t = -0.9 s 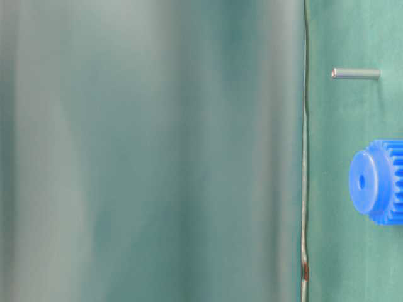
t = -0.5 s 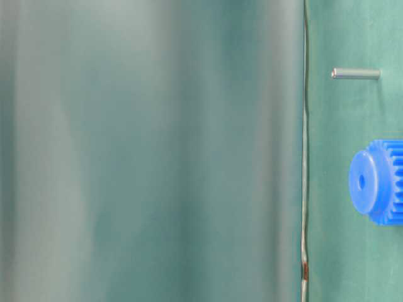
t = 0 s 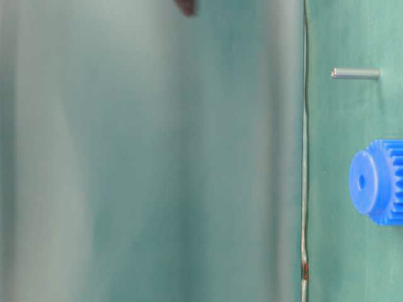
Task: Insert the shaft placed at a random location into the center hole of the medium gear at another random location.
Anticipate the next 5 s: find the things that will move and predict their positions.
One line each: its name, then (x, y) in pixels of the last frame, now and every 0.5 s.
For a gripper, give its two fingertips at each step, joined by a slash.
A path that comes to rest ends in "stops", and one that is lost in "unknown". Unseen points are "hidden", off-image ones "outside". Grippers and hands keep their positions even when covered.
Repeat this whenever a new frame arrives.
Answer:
metal shaft: (356, 74) (356, 74) (356, 74) (352, 74) (330, 73) (308, 73) (305, 95) (307, 124) (311, 153) (323, 180) (336, 182)
black gripper: (192, 15)/(187, 14) (298, 66)/(283, 63) (338, 81)/(320, 75) (335, 85)/(320, 79) (310, 83)/(302, 79) (286, 82)/(283, 79) (281, 104)/(280, 101) (282, 133)/(280, 129) (285, 163)/(283, 159) (295, 191)/(294, 186) (308, 193)/(306, 188)

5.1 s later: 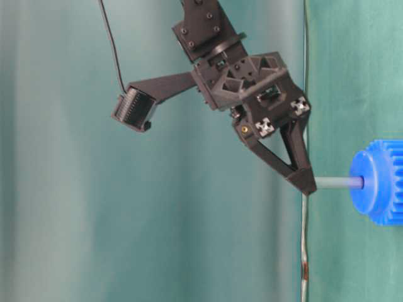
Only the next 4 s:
metal shaft: (339, 182) (356, 183) (365, 183) (372, 182) (378, 181) stops
black gripper: (310, 194)/(309, 189) (330, 197)/(327, 192) (340, 196)/(338, 191) (350, 194)/(347, 189) (355, 194)/(351, 187) (345, 197)/(335, 187) (335, 199)/(318, 186) (284, 193)/(274, 179) (266, 155)/(259, 144)

